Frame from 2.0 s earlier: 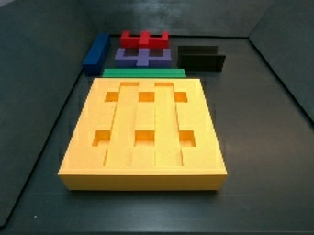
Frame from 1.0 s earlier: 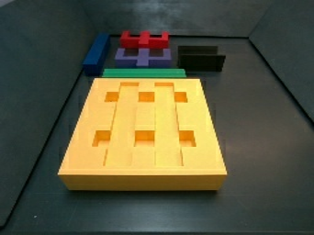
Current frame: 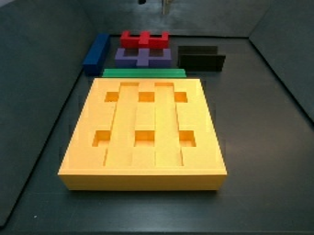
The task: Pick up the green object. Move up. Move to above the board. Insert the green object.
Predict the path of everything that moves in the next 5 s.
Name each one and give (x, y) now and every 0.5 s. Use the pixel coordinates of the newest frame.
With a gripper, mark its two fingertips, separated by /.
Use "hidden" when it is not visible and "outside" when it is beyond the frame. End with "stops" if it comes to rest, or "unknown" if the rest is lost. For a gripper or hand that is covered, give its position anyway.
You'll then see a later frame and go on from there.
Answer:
robot gripper: (166, 14)/(142, 4) (160, 35)/(147, 21) (148, 49)/(142, 34) (135, 62)/(134, 45) (122, 75)/(127, 57) (119, 82)/(125, 66) (123, 84)/(127, 68) (124, 83)/(127, 70) (125, 82)/(127, 72) stops

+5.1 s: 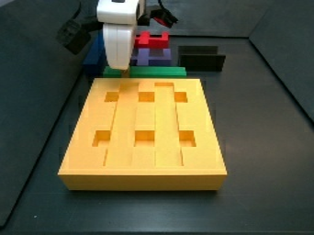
green rectangular block: (145, 75) (144, 76) (142, 62) hidden hidden hidden hidden hidden hidden hidden hidden
robot gripper: (126, 81)/(127, 74) (125, 82)/(126, 75) (122, 66)/(124, 58) outside outside outside outside outside outside outside outside

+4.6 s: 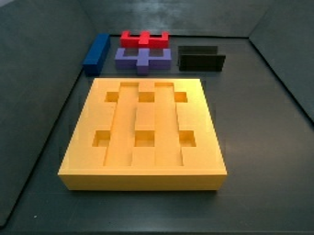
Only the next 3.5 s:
green rectangular block: hidden hidden (175, 78) (168, 87) (155, 100) (143, 113) (131, 117) (120, 120)
robot gripper: outside outside (194, 86)/(158, 88) (186, 94)/(151, 96) (172, 108)/(140, 108) (158, 122)/(128, 121) (145, 126)/(115, 125) (132, 129)/(102, 129)

